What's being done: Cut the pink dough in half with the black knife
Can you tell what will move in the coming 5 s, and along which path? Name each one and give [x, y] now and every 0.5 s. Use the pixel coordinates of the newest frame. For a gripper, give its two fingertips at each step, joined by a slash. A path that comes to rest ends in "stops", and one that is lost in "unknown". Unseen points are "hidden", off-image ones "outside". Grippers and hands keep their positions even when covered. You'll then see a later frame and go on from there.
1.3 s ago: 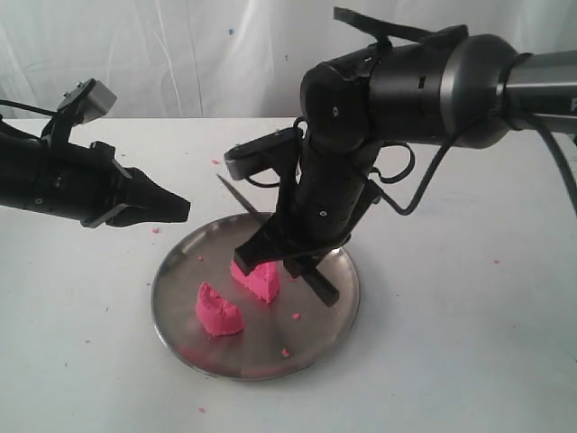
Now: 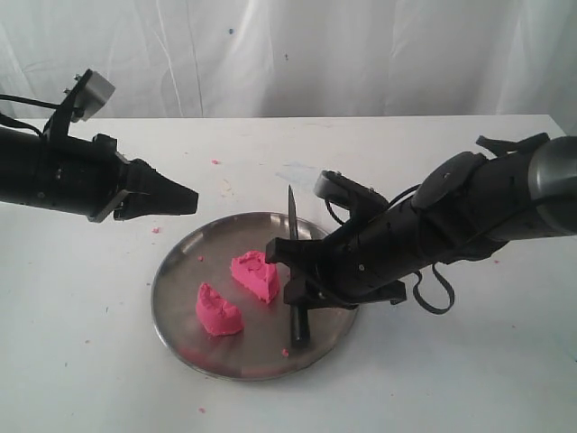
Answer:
black knife: [296, 272] [288, 279] [281, 286] stops
robot's left gripper: [196, 205]/[198, 204] [196, 205]/[198, 204] [193, 179]/[195, 178] [104, 142]/[105, 142] [68, 158]/[69, 159] [67, 157]/[69, 158] [67, 157]/[69, 158] [62, 159]/[64, 160] outside outside outside
robot's right gripper: [287, 297]/[300, 301] [292, 308]/[306, 312] [318, 195]/[340, 199] [434, 178]/[434, 178] [508, 157]/[508, 157] [552, 265]/[552, 265] [534, 348]/[535, 348] stops

